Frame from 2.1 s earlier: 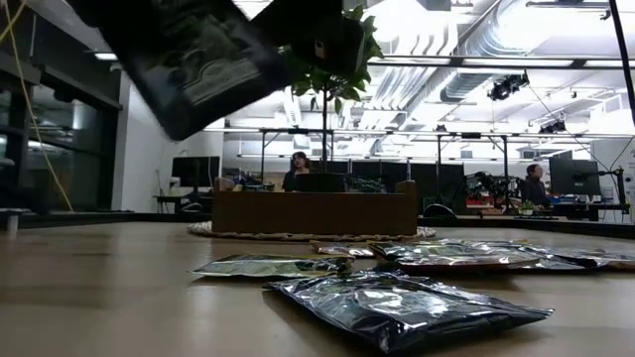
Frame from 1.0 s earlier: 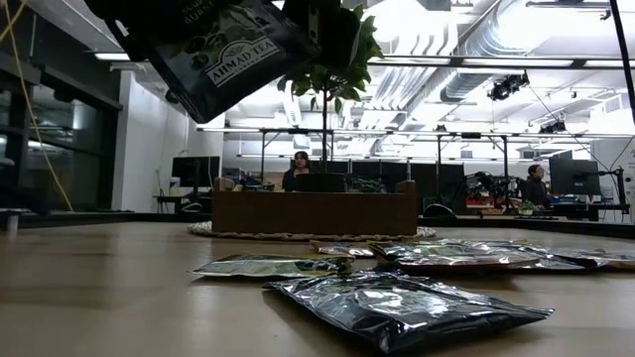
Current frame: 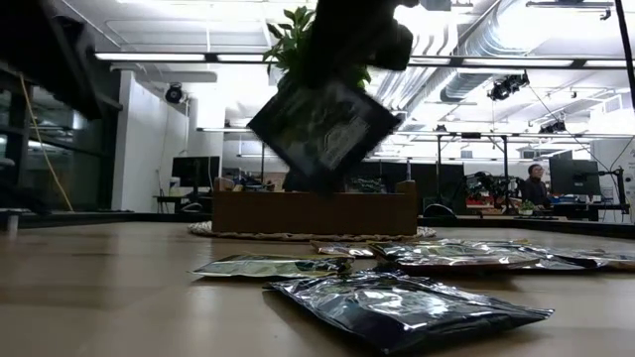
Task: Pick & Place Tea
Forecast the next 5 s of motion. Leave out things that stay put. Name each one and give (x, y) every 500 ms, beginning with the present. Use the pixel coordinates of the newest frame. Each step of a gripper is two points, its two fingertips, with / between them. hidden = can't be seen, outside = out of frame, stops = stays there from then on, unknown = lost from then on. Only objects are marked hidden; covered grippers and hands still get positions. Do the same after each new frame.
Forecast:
dark blue tea packet: (323, 130) (367, 91) (378, 109) (381, 139) (381, 168) (380, 184) (379, 191) stops
robot's left gripper: (105, 95)/(89, 72) (79, 111)/(48, 66) (72, 98)/(26, 49) (142, 78)/(127, 29) (222, 50)/outside (244, 43)/outside (244, 44)/outside (244, 43)/outside (243, 44)/outside (239, 55)/outside (184, 88)/outside
robot's right gripper: (308, 74)/(308, 74) (354, 45)/(354, 45) (374, 75)/(374, 75) (387, 123)/(387, 123) (383, 139)/(383, 139) (380, 163)/(380, 163) (379, 163)/(379, 164) (380, 157)/(378, 165) (371, 132)/(369, 142) (372, 39)/(370, 51) (400, 7)/(400, 8)

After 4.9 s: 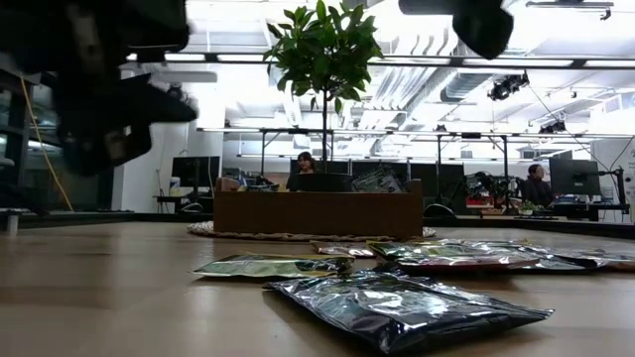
dark blue tea packet: (402, 307) (402, 307) (402, 307) (402, 307) (402, 307) (402, 316) (402, 324) (387, 321) (357, 312) (319, 301) (294, 305)
yellow-green tea packet: (273, 267) (273, 267) (273, 267) (273, 267) (273, 267) (275, 267) (277, 267) (280, 267) (276, 266) (259, 264) (250, 263)
robot's left gripper: (196, 83)/outside (194, 100)/outside (188, 120)/(170, 5) (235, 136)/(235, 46) (228, 137)/(224, 44) (183, 223)/(200, 143) (226, 255)/(269, 177) (225, 320)/(280, 254) (211, 328)/(263, 265) (219, 321)/(237, 299) (216, 312)/(217, 312)
robot's right gripper: (401, 6)/(401, 7) (377, 96)/(377, 96) (438, 180)/(438, 180) (448, 240)/(448, 240) (446, 295)/(446, 295) outside outside outside outside (377, 350)/(377, 350) (394, 245)/(394, 245)

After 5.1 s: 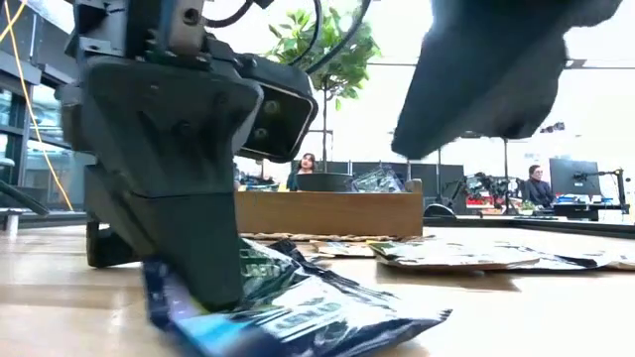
dark blue tea packet: (290, 305) (335, 143) (352, 77) (370, 49) (370, 46) (363, 41) (349, 51) (389, 81) (400, 64) (399, 94) (390, 133)
robot's left gripper: (221, 282)/(221, 282) (305, 89)/(305, 89) (326, 38)/(326, 38) (347, 12)/(347, 12) (349, 8)/(349, 8) (342, 12)/(342, 11) (330, 46)/(337, 14) (251, 89)/(252, 83) (236, 149)/(235, 145) (219, 172)/(224, 148) (254, 88)/(253, 21)
robot's right gripper: (393, 154)/(393, 154) outside outside/(369, 11) (374, 0)/(378, 40) (371, 19)/(372, 27) (358, 15)/(358, 15) (353, 20)/(353, 20) (404, 64)/(404, 64) (409, 20)/(409, 20) (413, 79)/(413, 79) (402, 109)/(402, 109)

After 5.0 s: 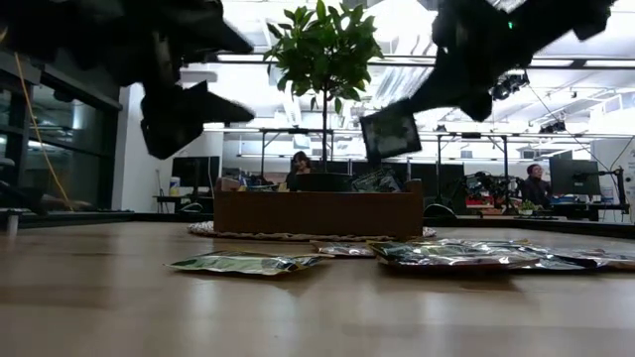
dark blue tea packet: (390, 133) (378, 163) (380, 190) (379, 191) (381, 194) stops
robot's left gripper: (254, 88)/(253, 21) (276, 82)/(279, 20) (278, 84)/(282, 24) (278, 86)/(283, 27) (278, 85)/(283, 26) (277, 86)/(281, 27) (275, 90)/(279, 30) (261, 103)/(262, 42) (213, 122)/(204, 54) (203, 139)/(202, 74) (170, 205)/(187, 138)
robot's right gripper: (402, 109)/(402, 109) (387, 139)/(387, 139) (388, 173)/(388, 173) (387, 172)/(387, 172) (390, 176)/(391, 177) (386, 164)/(389, 169) (386, 116)/(389, 124) (410, 70)/(409, 86) (436, 15)/(434, 33) (380, 50)/(378, 66) (310, 118)/(324, 138)

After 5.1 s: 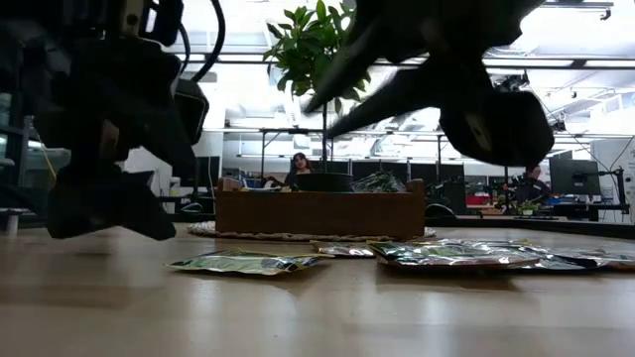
yellow-green tea packet: (249, 263) (249, 263) (249, 263) (249, 263) (249, 263) (249, 263) (257, 263) (278, 262) (283, 259) stops
orange-edged foil tea packet: (457, 258) (457, 258) (457, 258) (457, 258) (457, 258) (457, 258) (457, 258) (457, 258) (447, 255) (423, 255) (408, 254)
robot's left gripper: (171, 205)/(192, 137) (197, 208)/(225, 145) (203, 210)/(229, 156) (204, 210)/(229, 156) (245, 143)/(243, 133) (236, 158)/(236, 158) (233, 226)/(233, 226) (224, 283)/(224, 283) (213, 291)/(213, 291) (218, 287)/(218, 287) (219, 287)/(219, 287)
robot's right gripper: (305, 110)/(320, 130) (304, 102)/(318, 123) (327, 122)/(343, 143) (336, 134)/(351, 153) (342, 133)/(357, 152) (348, 134)/(363, 153) (351, 130)/(366, 151) (349, 139)/(372, 165) (316, 187)/(371, 236) (287, 222)/(340, 267) (305, 243)/(324, 258)

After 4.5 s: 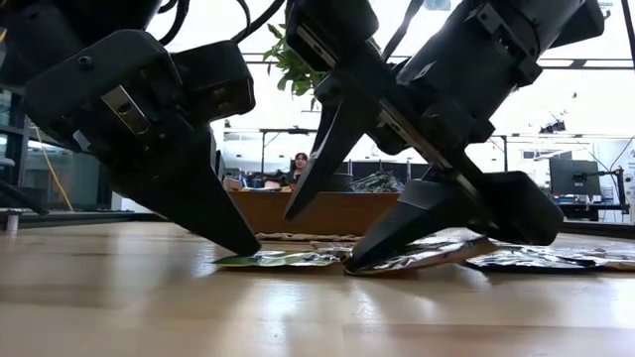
yellow-green tea packet: (284, 259) (285, 259) (284, 258) (292, 223) (317, 157) (339, 121) (361, 85) (354, 69) (343, 72) stops
orange-edged foil tea packet: (423, 255) (408, 254) (410, 261) (423, 265) (432, 266) stops
robot's left gripper: (218, 287)/(218, 287) (219, 287)/(219, 287) (219, 278)/(219, 278) (201, 195)/(201, 195) (210, 123)/(210, 123) (277, 76)/(277, 70) (316, 71)/(322, 25) (331, 55)/(338, 10) (334, 69)/(343, 29) (335, 63)/(342, 26) (338, 45)/(338, 43)
robot's right gripper: (287, 222)/(340, 267) (305, 243)/(324, 258) (314, 251)/(315, 251) (316, 248)/(316, 248) (339, 112)/(339, 112) (386, 62)/(386, 62) (395, 66)/(395, 66) (376, 62)/(376, 62) (364, 64)/(364, 64) stops

